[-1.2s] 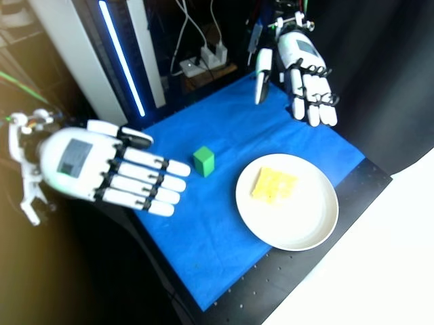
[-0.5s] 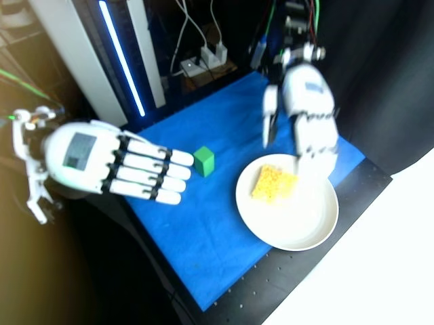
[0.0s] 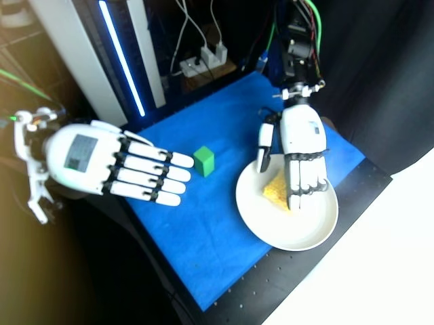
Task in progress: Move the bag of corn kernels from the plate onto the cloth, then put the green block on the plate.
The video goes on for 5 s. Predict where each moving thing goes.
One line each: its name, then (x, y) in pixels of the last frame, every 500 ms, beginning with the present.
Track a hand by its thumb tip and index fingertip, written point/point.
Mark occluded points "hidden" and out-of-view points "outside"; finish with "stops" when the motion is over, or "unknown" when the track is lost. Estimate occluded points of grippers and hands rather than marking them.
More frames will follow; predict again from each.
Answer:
bag of yellow corn kernels: (282, 190) (275, 163) (269, 136) (262, 109) (246, 114) (231, 119) (224, 121) (224, 121) hidden hidden (224, 121)
green block: (204, 161) (204, 161) (204, 161) (204, 161) hidden hidden (187, 142) hidden hidden hidden (181, 135)
white round plate: (287, 202) (285, 198) (282, 195) (280, 192) stops
left white robot hand: (153, 146)/(193, 162) (153, 145)/(193, 162) (154, 144)/(193, 162) (155, 144)/(193, 162) (168, 140)/(210, 155) (181, 136)/(226, 149) (182, 138)/(217, 152) (200, 123)/(230, 138) (234, 114)/(263, 133) (222, 112)/(249, 125) (185, 106)/(211, 109)
right white robot hand: (260, 171)/(294, 209) (259, 145)/(286, 175) (257, 120)/(277, 142) (255, 94)/(269, 108) (256, 90)/(285, 102) (257, 86)/(301, 95) (261, 83)/(312, 90) (264, 83)/(314, 89) (265, 84)/(314, 90) (269, 84)/(316, 90) (275, 83)/(321, 89)

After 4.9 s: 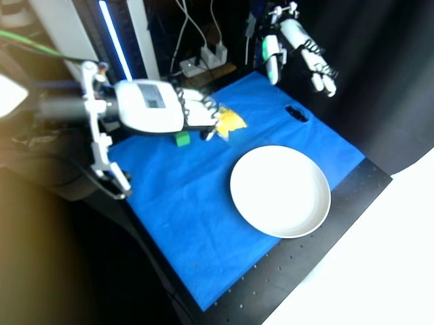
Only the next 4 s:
green block: (181, 135) (181, 135) hidden hidden hidden hidden hidden hidden (258, 202)
left white robot hand: (187, 105)/(215, 108) (186, 113)/(207, 116) (186, 119)/(203, 122) (192, 118)/(208, 121) (209, 108)/(229, 113) (267, 140)/(285, 143) (259, 131)/(286, 135) (233, 108)/(272, 115) (212, 90)/(260, 100)
right white robot hand: (274, 83)/(320, 89) (276, 82)/(324, 88) (277, 81)/(327, 87) (279, 81)/(328, 86) (279, 81)/(328, 85) (275, 84)/(322, 91) (276, 82)/(323, 87) (279, 78)/(326, 82) (281, 75)/(329, 77)

